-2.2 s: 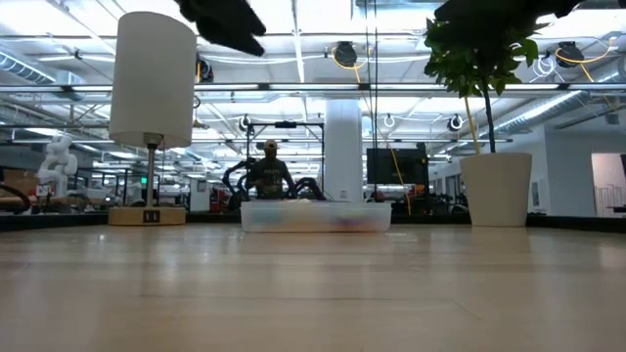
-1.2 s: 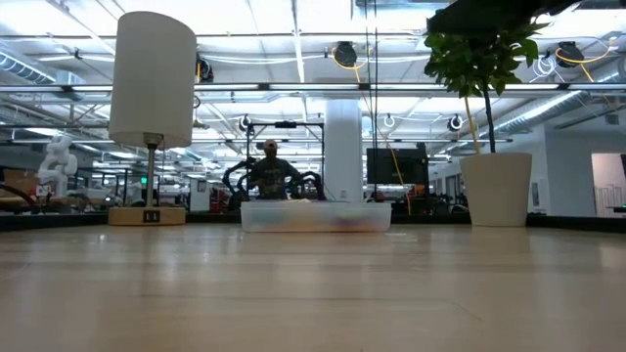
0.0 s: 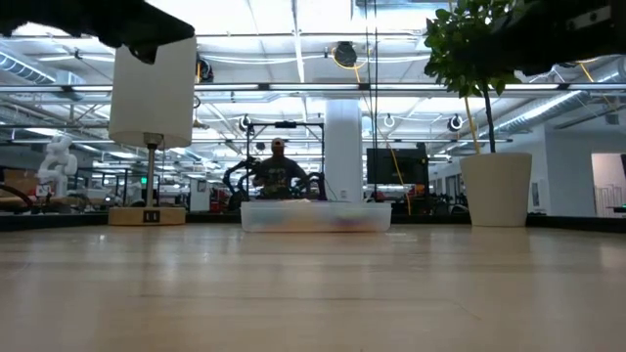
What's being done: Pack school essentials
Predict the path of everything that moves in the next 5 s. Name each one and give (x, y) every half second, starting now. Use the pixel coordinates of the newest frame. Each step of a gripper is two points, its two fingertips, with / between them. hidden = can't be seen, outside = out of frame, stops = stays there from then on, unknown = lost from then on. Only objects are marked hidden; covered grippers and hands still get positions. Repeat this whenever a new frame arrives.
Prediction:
robot's left gripper: (193, 28)/(192, 28) (167, 60)/(167, 60) (149, 71)/(149, 71) (155, 75)/(153, 75) (161, 79)/(160, 79) (161, 80)/(161, 80) (163, 82)/(162, 81) (164, 83)/(162, 82) (164, 83)/(162, 82) (159, 80)/(159, 80) (156, 74)/(156, 74)
robot's right gripper: (449, 60)/(449, 60) (471, 77)/(471, 77) (489, 91)/(489, 91) (497, 79)/(497, 79) (495, 78)/(495, 78) (487, 92)/(487, 92) (496, 80)/(496, 80) (489, 96)/(489, 96) (490, 107)/(490, 107) stops

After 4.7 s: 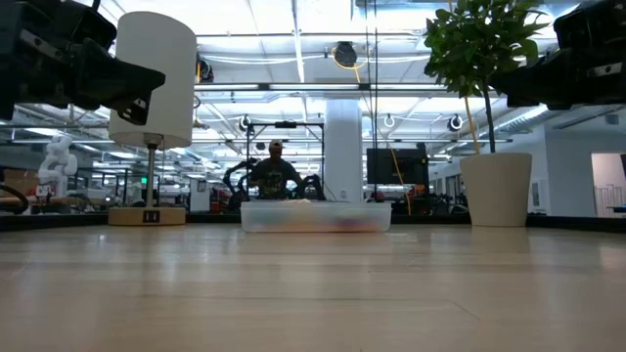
robot's left gripper: (161, 76)/(161, 76) (149, 80)/(149, 80) (138, 73)/(138, 73) (133, 75)/(133, 74) stops

